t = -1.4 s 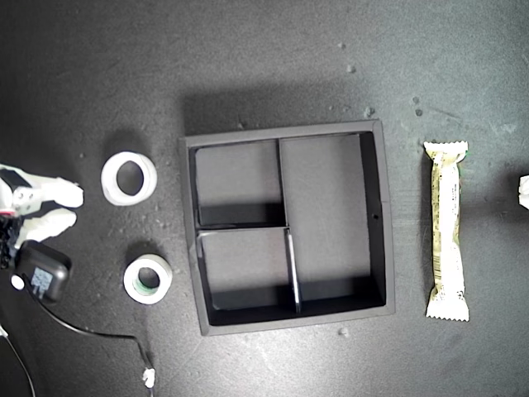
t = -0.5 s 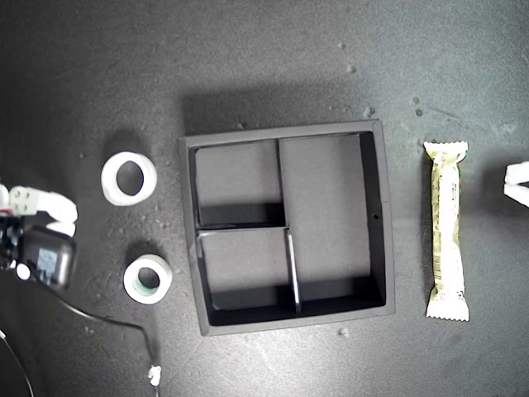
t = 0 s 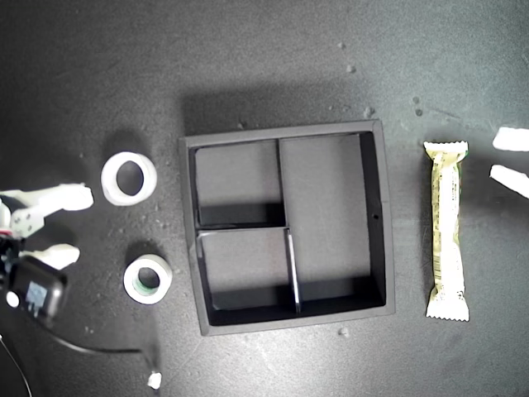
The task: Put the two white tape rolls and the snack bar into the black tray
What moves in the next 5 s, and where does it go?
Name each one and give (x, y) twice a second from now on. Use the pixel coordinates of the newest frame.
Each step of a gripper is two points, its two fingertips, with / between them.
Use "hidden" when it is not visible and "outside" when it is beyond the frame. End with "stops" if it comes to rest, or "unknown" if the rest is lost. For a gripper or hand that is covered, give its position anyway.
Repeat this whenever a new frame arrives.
white tape roll: (129, 179) (129, 179) (129, 179) (129, 179) (126, 177) (111, 169) (103, 170) (109, 162) (151, 167) (193, 172) (225, 186)
yellow-green snack bar: (446, 231) (446, 231) (446, 231) (446, 231) (446, 231) (446, 231) (446, 231) (446, 231) (452, 258) (457, 284) (354, 293)
robot's left gripper: (75, 244)/(84, 212) (125, 243)/(136, 213) (120, 216)/(129, 177) (101, 207)/(117, 169) (102, 224)/(117, 192) (95, 205)/(105, 178) (102, 191)/(103, 187) (111, 187)/(112, 184) (156, 193)/(158, 190) (184, 199)/(186, 196) (216, 214)/(218, 212)
robot's right gripper: (484, 171)/(487, 155) (489, 146)/(500, 92) (525, 186)/outside (484, 221)/(460, 171) (490, 250)/(457, 212) (469, 235)/(459, 187) (464, 237)/(446, 199) (469, 243)/(438, 222) (451, 233)/(442, 227) (460, 282)/(456, 280) (336, 298)/(333, 297)

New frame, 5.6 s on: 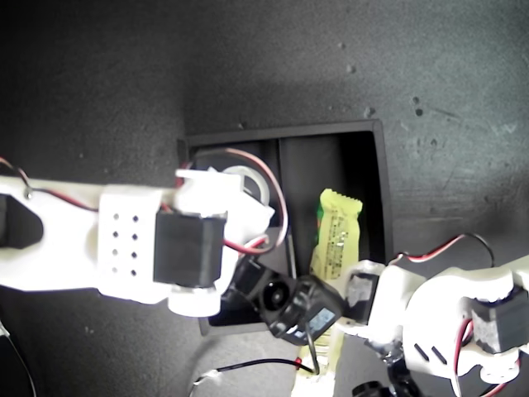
white tape roll: (242, 194) (248, 208) stops
white tape roll with green core: hidden hidden (148, 279) (148, 279) (142, 277) (132, 274) (140, 272) (248, 309) (271, 293) (262, 294) (276, 295)
yellow-green snack bar: (328, 297) (334, 230) stops
black divided tray: (288, 227) (299, 227) stops
robot's left gripper: (221, 223)/(226, 215) (186, 229)/(203, 199) (94, 302)/(105, 277) (132, 338)/(143, 318) (143, 317)/(153, 296) (135, 298)/(141, 282) (140, 287)/(141, 285) (231, 324)/(232, 322) (249, 318)/(259, 304) (222, 325)/(254, 285) (60, 251)/(60, 249)
robot's right gripper: (313, 303)/(306, 300) (399, 273)/(358, 251) (416, 261)/(396, 239) (484, 150)/(484, 148) (466, 177)/(466, 176) (460, 183)/(460, 181) (527, 216)/(527, 215) (486, 209)/(486, 208) (468, 225)/(468, 224) (476, 217)/(476, 216) outside

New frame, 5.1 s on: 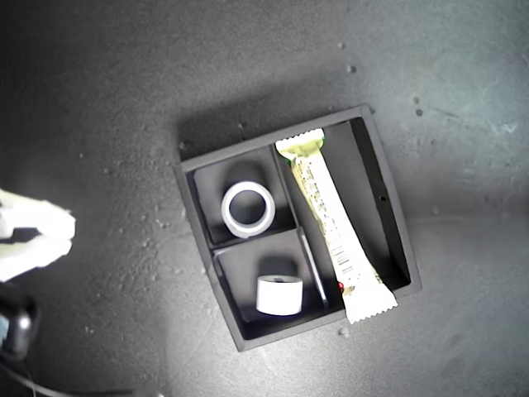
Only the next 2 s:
robot's left gripper: (68, 240)/(68, 240) (78, 225)/(78, 225) (70, 215)/(70, 215) (63, 208)/(64, 205) (62, 209)/(63, 205)
robot's right gripper: outside (524, 183)/(524, 183) (501, 183)/(501, 182) (520, 192)/(521, 186) (520, 193)/(521, 187)

